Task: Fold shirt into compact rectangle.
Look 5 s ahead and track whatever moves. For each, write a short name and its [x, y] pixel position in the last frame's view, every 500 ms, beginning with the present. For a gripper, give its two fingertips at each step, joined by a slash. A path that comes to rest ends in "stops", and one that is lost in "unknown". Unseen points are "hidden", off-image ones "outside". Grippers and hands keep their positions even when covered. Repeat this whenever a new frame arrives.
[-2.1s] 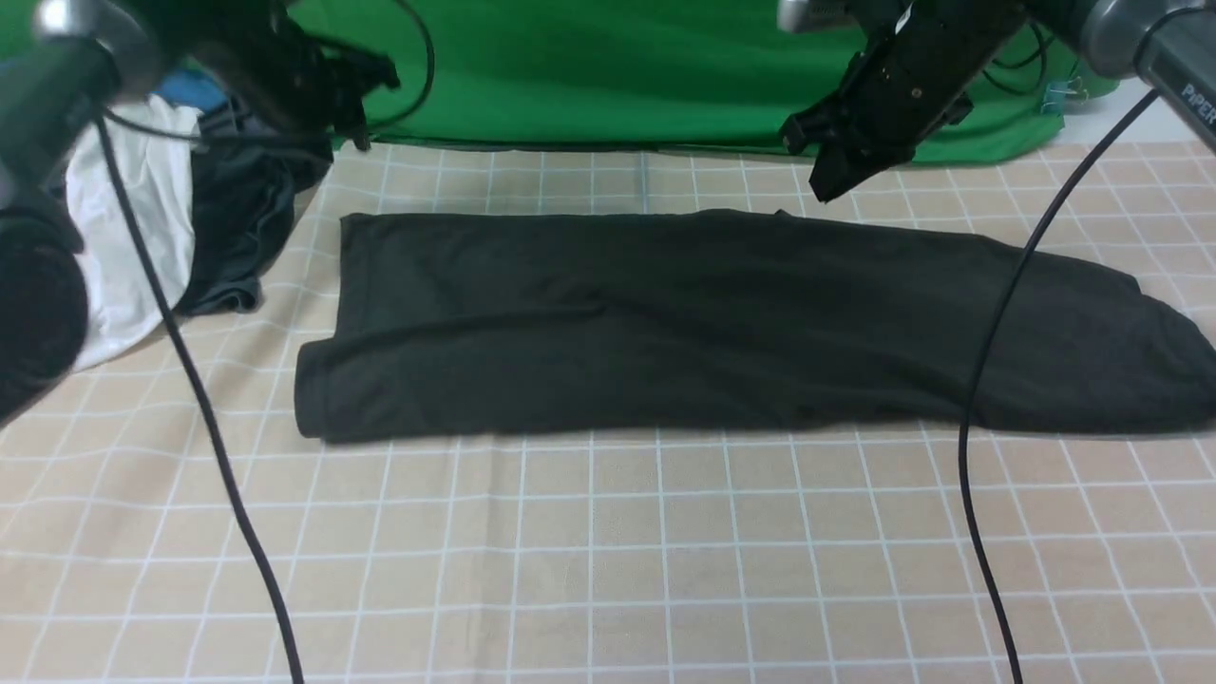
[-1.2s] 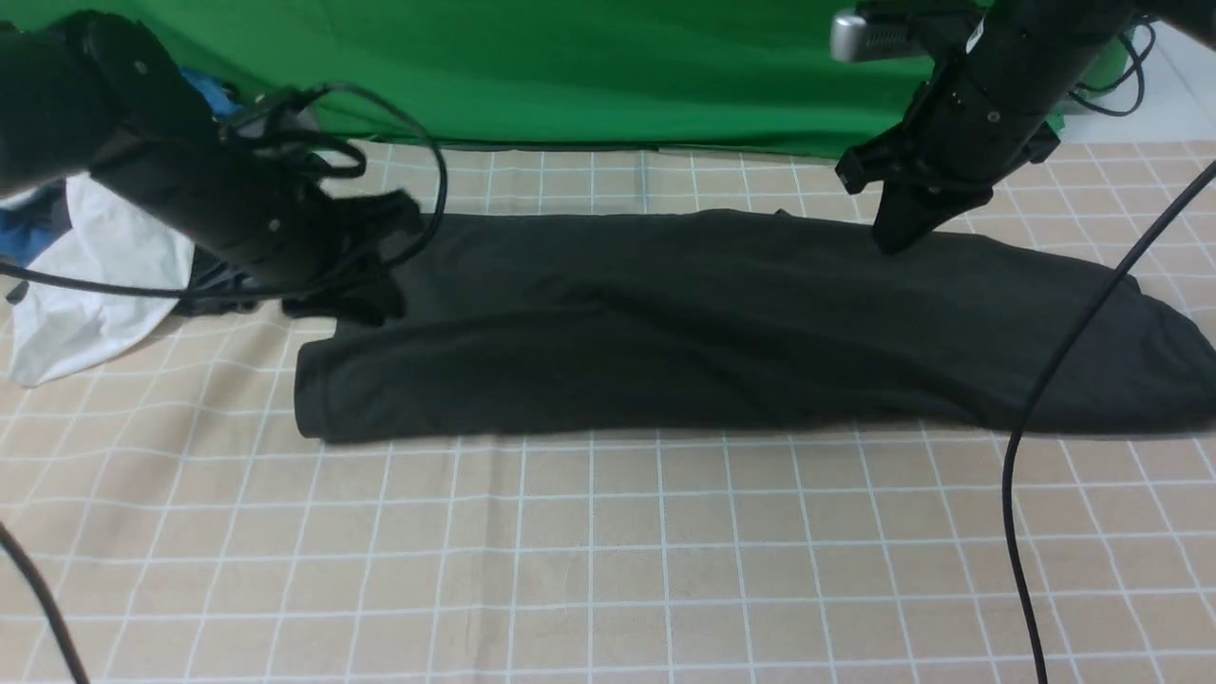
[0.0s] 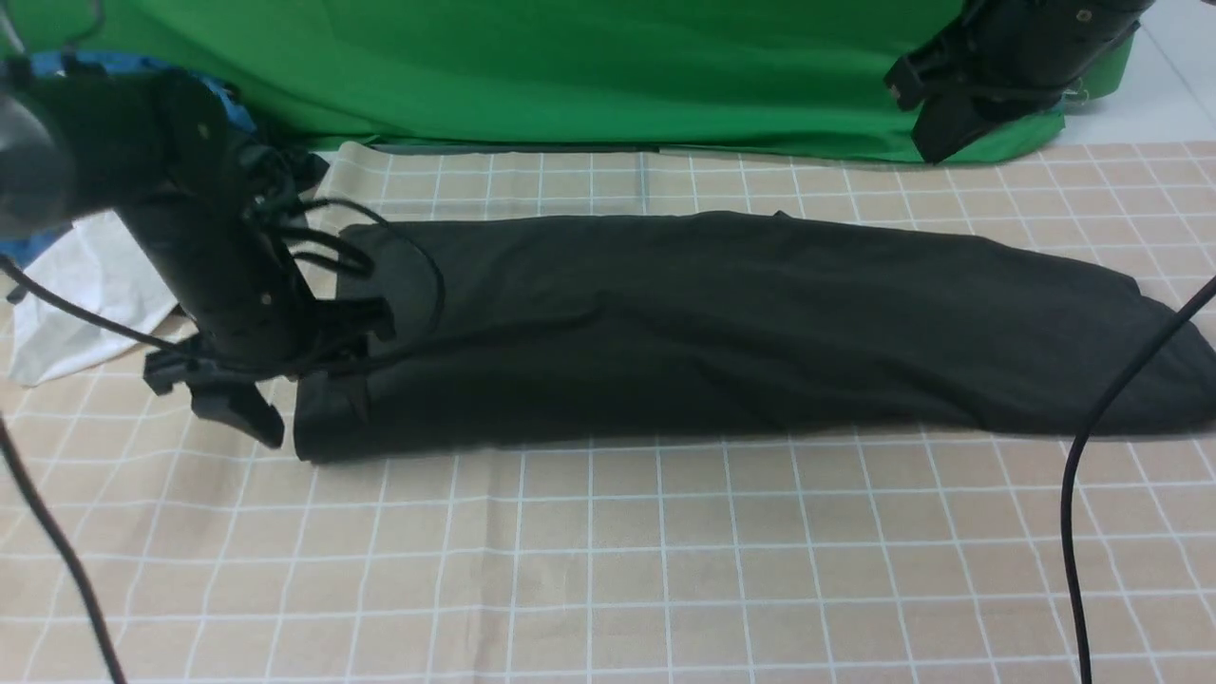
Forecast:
dark grey shirt: [732, 331] [726, 336] [722, 340] [722, 340] [721, 353] [719, 363] [718, 367] [724, 363] [720, 356] [632, 359] [562, 362]
robot's left gripper: [286, 431]/[362, 414] [347, 432]/[356, 431] [272, 399]/[277, 399] [279, 398]/[284, 398] [253, 405]/[258, 405] [225, 415]/[264, 413] [218, 321]/[255, 314] [172, 320]/[175, 319] [167, 308]/[169, 308] [185, 293]/[187, 293] [194, 293]/[196, 292]
robot's right gripper: [922, 145]/[928, 143] [962, 139]/[968, 137] [1204, 324]/outside [1155, 388]/outside outside outside [1123, 367]/outside [1159, 375]/[1177, 378] [1097, 191]/[1115, 194] [638, 161]/[655, 164] [427, 228]/[445, 231]

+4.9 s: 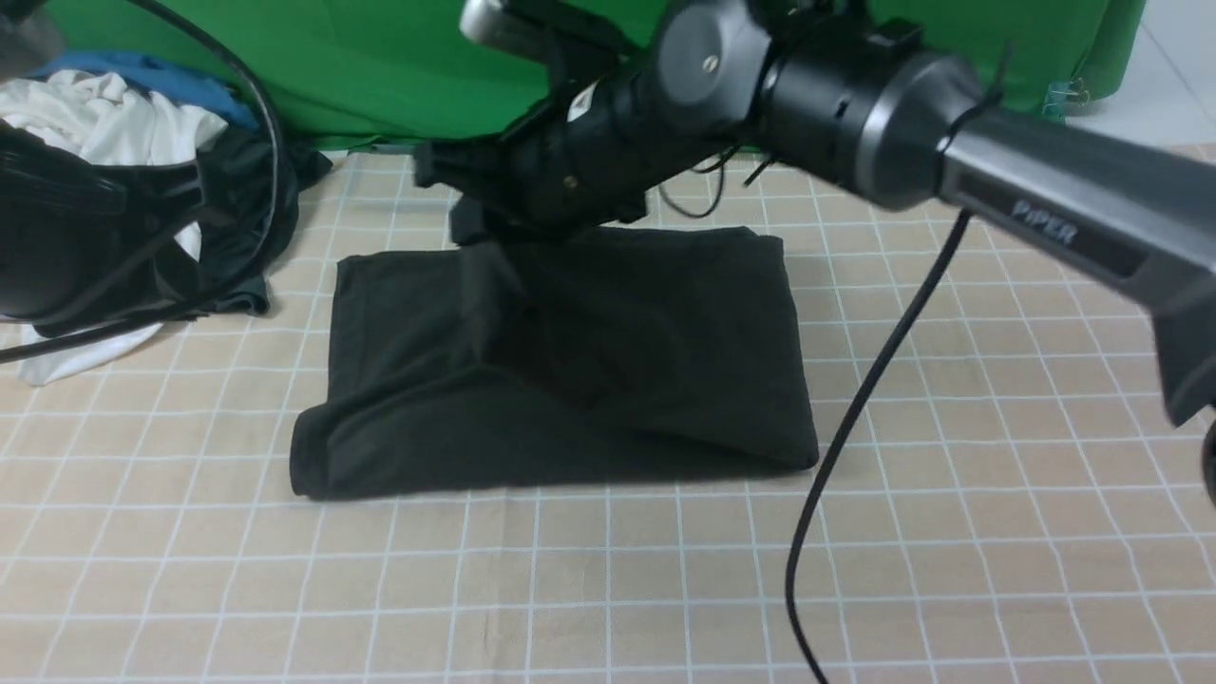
robot's left gripper: [189, 293]/[192, 293] [227, 348]/[229, 347] [246, 336]/[249, 335] [343, 288]/[345, 287] [409, 338]/[436, 332] [423, 275]/[450, 267] [405, 302]/[428, 297] [428, 338]/[457, 341] [436, 359]/[456, 362] [419, 263]/[420, 263] [425, 328]/[443, 331]
robot's right gripper: [454, 223]/[471, 226] [370, 279]/[413, 290] [468, 177]/[508, 176] [715, 150]/[720, 148] [740, 205]/[745, 203] [734, 189]/[738, 187] [731, 184]/[736, 182] [728, 176]/[733, 174] [726, 170]/[731, 168] [721, 158]/[726, 156] [721, 158]/[726, 156]

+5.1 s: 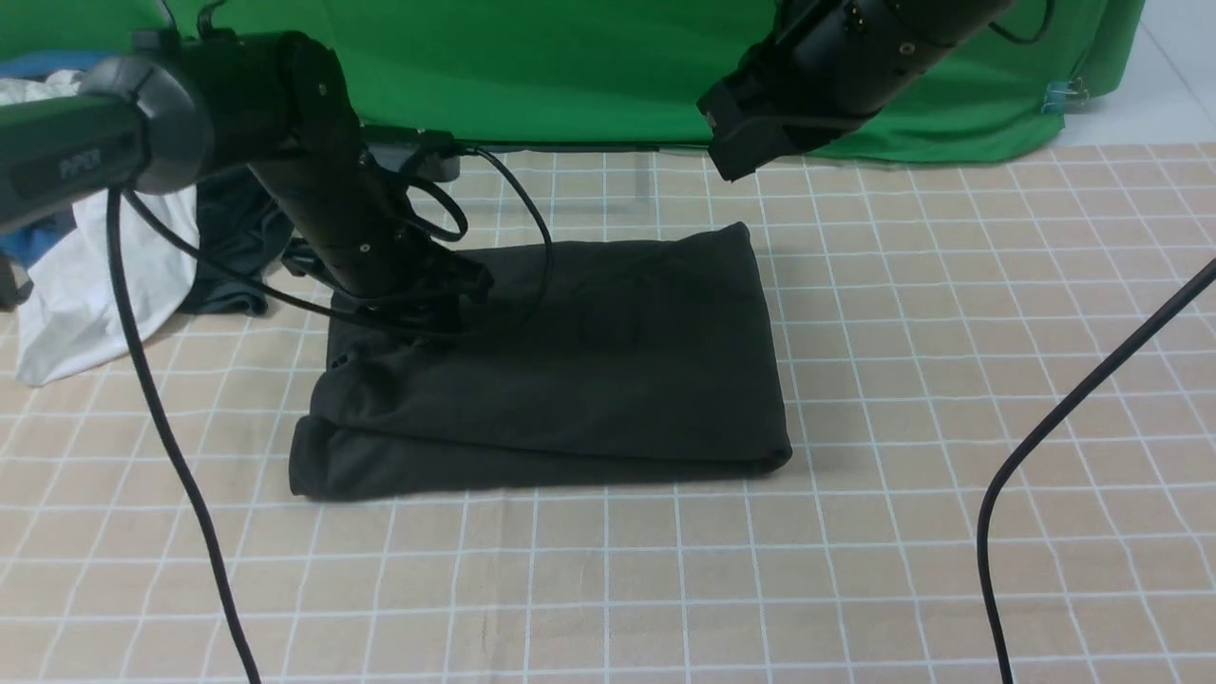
robot's left gripper: [420, 331]/[453, 338] [443, 367]/[449, 368] [431, 270]/[433, 270] [410, 267]/[412, 267] [406, 337]/[463, 351] [432, 351]/[440, 353] [414, 256]/[423, 258] [391, 286]/[414, 291] [385, 260]/[398, 260] [352, 415]/[353, 415] [390, 328]/[392, 328]
robot's right gripper: [721, 158]/[726, 156] [721, 156]/[725, 154] [720, 155]/[725, 153] [720, 154]/[725, 152] [718, 151]/[724, 149] [719, 152]/[724, 149] [717, 152]/[725, 149] [717, 153]/[726, 150] [724, 173]/[733, 170] [749, 213]/[758, 210] [680, 308]/[689, 305]

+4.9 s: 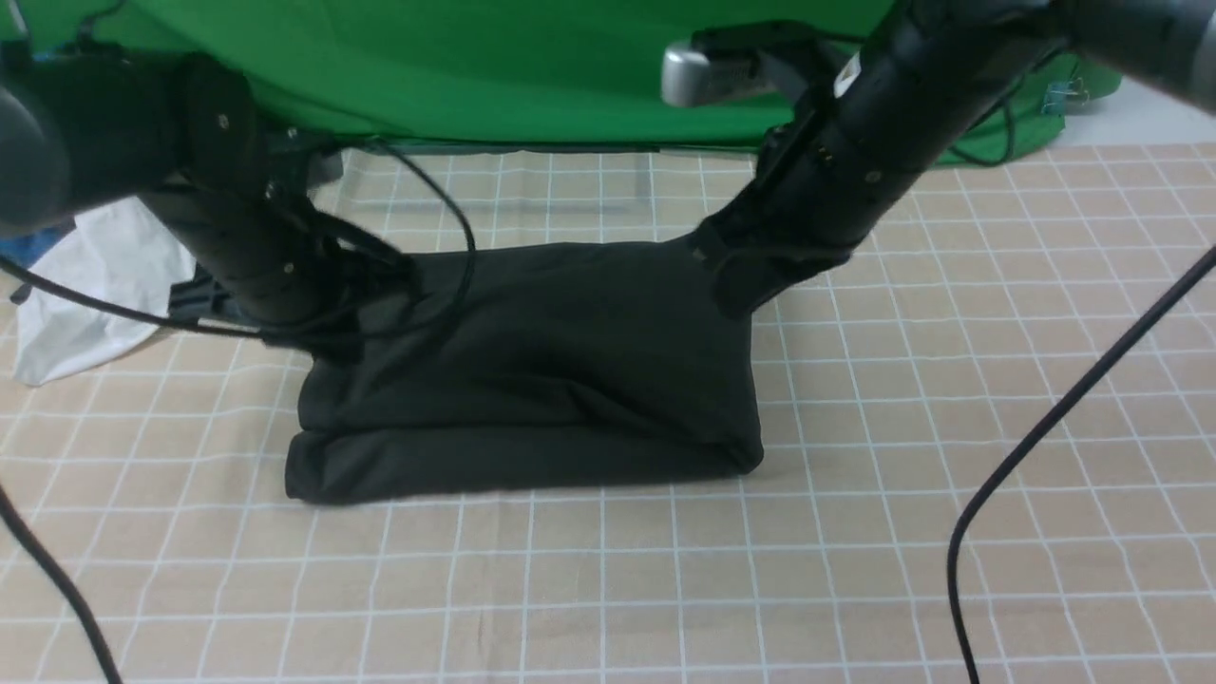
robot's left gripper: [356, 349]/[358, 348] [422, 399]/[424, 399] [353, 422]/[355, 422] [312, 328]/[314, 328] [297, 267]/[299, 266] [350, 255]/[352, 255] [493, 408]/[495, 408] [411, 345]/[413, 344] [442, 327]/[444, 327] [397, 287]/[399, 286] [271, 372]/[275, 371]
robot's right gripper: [716, 303]/[725, 300] [620, 394]/[628, 392] [708, 441]/[716, 437] [561, 341]/[565, 340] [542, 467]/[546, 466] [625, 317]/[628, 315] [684, 378]/[687, 376] [709, 323]/[713, 322] [695, 237]/[699, 236] [729, 255]/[733, 254] [771, 219]/[775, 217]

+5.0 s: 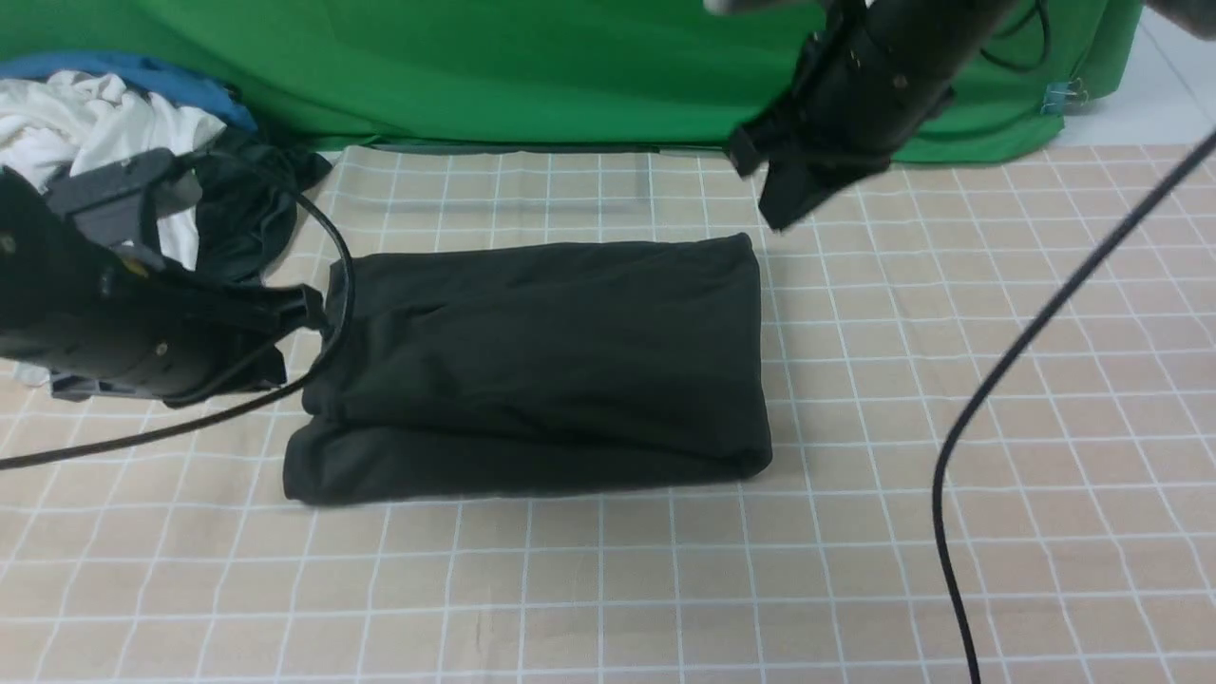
dark grey shirt: [538, 371] [538, 371] [538, 371] [538, 371] [551, 372] [564, 374] stops
robot's left gripper: [271, 372]/[275, 371] [276, 413]/[354, 383] [328, 410]/[331, 409] [292, 394]/[294, 394] [289, 390]/[291, 390] [261, 398]/[263, 398] [321, 359]/[323, 358] [416, 441]/[418, 440] [377, 453]/[379, 452] [367, 433]/[369, 432] [351, 457]/[354, 457]
robot's right gripper: [771, 219]/[775, 217] [758, 282]/[763, 280] [767, 369]/[772, 367] [747, 454]/[800, 433] [719, 449]/[763, 434] [767, 420]/[781, 415] [769, 400]/[794, 393] [746, 358]/[750, 357] [607, 395]/[611, 394] [649, 456]/[652, 455] [768, 461]/[772, 459]

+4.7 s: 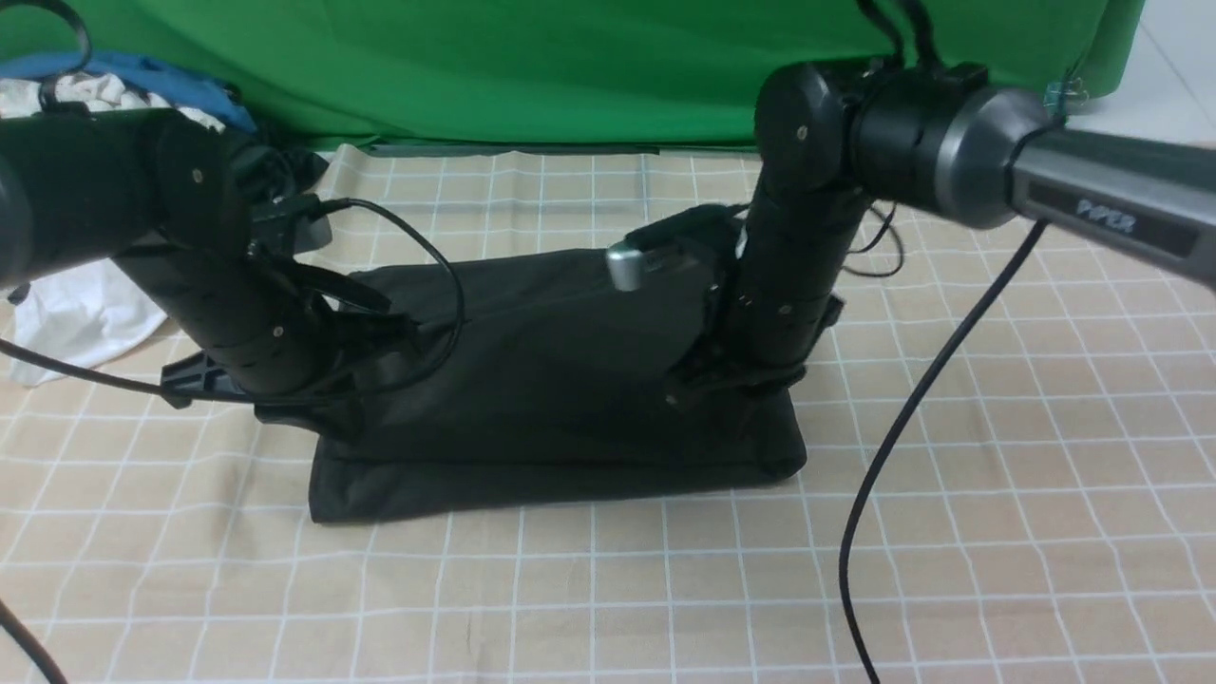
robot's left gripper: [351, 425]/[353, 424] [343, 442]/[345, 442] [152, 276]/[155, 275] outside [3, 522]/[5, 522] outside [66, 540]/[68, 540] [85, 589]/[87, 588] stops
robot's right gripper: [720, 434]/[724, 432] [791, 443]/[796, 441] outside outside outside outside outside outside outside outside outside

